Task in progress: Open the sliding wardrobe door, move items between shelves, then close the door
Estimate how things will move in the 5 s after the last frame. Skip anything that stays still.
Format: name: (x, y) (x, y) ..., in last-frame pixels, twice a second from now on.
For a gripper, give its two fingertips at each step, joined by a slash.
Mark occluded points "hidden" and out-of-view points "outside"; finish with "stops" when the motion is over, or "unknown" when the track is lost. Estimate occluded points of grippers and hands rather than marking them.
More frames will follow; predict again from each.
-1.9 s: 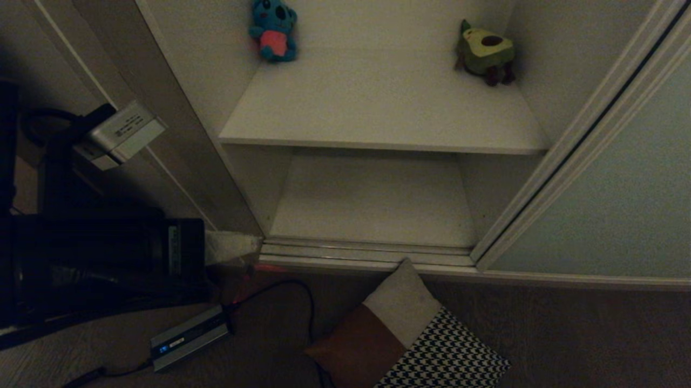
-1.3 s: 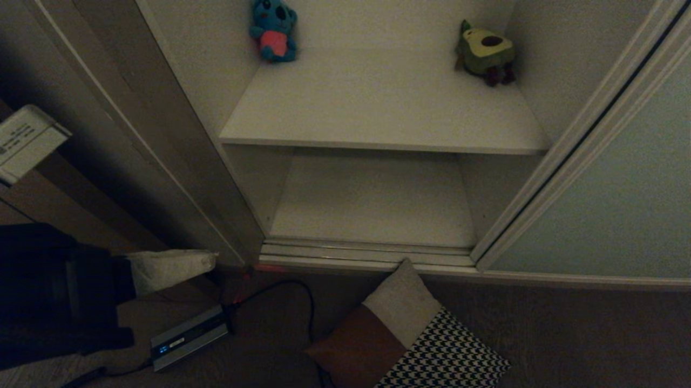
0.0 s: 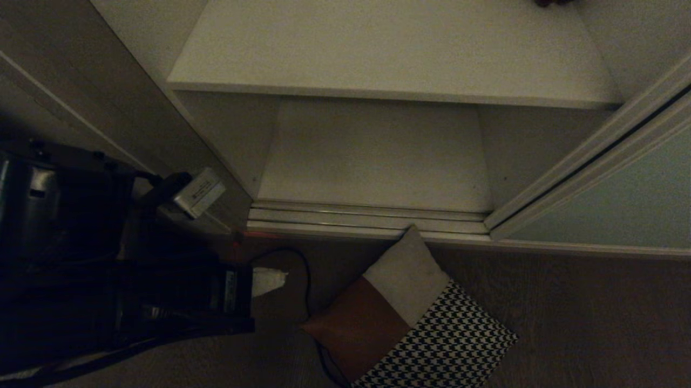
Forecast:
brown, beige and houndstooth cushion: (409, 327) (411, 316) (414, 305) (417, 296) (420, 288) (422, 284) stops
robot's left gripper: (274, 271)/(275, 271) (278, 310)/(279, 311) (291, 316)/(292, 317) (303, 306)/(304, 306) (316, 311)/(317, 311) (322, 319)/(322, 319) (345, 313)/(345, 313) (335, 288)/(335, 288) (327, 266)/(339, 278) (319, 240)/(343, 269) (325, 256)/(347, 291)

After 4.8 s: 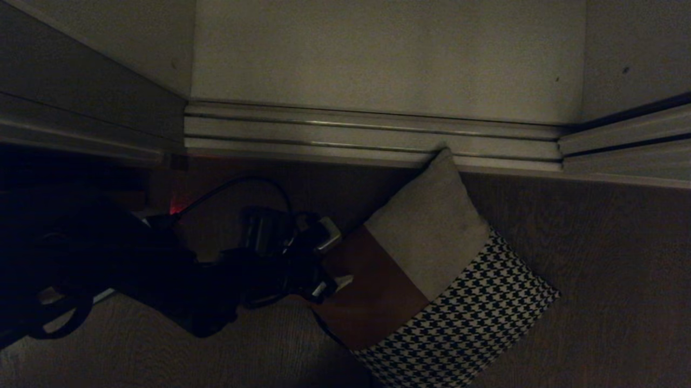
brown, beige and houndstooth cushion: (423, 282) (425, 283) (425, 283) (423, 280) (418, 268) (400, 218) (369, 189) (311, 172) (243, 172) (232, 181) (224, 200)
robot's left gripper: (322, 245)/(345, 279) (323, 257)/(345, 290) (332, 273)/(356, 295) (339, 278)/(352, 288) (341, 261)/(345, 262) (334, 223)/(339, 225) (292, 212)/(299, 216) (215, 202)/(217, 206) (106, 163)/(103, 166) (85, 175)/(80, 179) (66, 194)/(60, 199)

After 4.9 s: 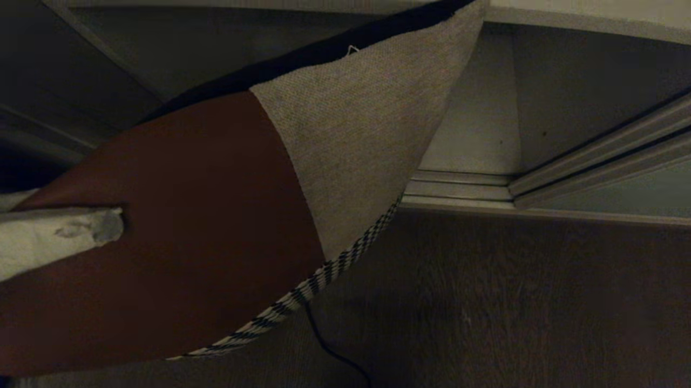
brown, beige and houndstooth cushion: (225, 194) (221, 214) (218, 221) (221, 244) (223, 259) (226, 275) (219, 260) (212, 184) (224, 101) (266, 87) (304, 79)
robot's left gripper: (68, 192)/(62, 197) (60, 188)/(54, 192) (55, 178)/(48, 183) (62, 182)/(56, 187) (70, 191)/(65, 195) (77, 199)/(73, 204) (71, 193)/(66, 198) outside outside stops

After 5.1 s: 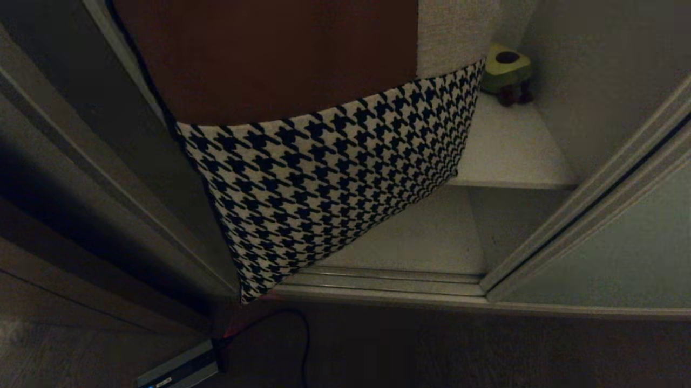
brown, beige and houndstooth cushion: (309, 78) (333, 74) (365, 92) (377, 102) (368, 161) (360, 164) (356, 162) (358, 154) (359, 147) (358, 131) (363, 130)
robot's left gripper: outside outside outside outside outside outside (315, 141)/(325, 142) (298, 286)/(298, 287) (362, 243)/(363, 243) (415, 172)/(416, 172) (443, 151)/(444, 151)

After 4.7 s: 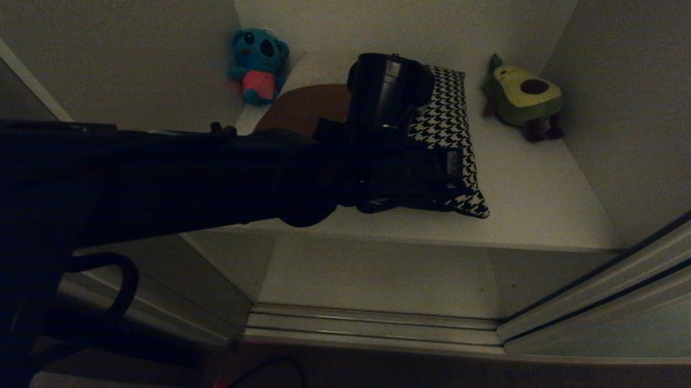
robot's left gripper: (440, 163)/(441, 163) (421, 125)/(422, 125) (392, 197)/(393, 197) (391, 180)/(392, 180) (401, 158)/(402, 158) (355, 128)/(356, 128) (250, 166)/(251, 166) (23, 206)/(24, 206) outside outside outside

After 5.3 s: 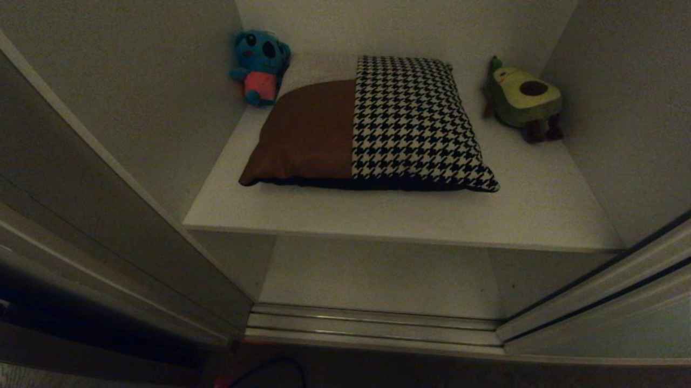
brown, beige and houndstooth cushion: (367, 122) (367, 122) (367, 122) (367, 116) (366, 102) (364, 87) stops

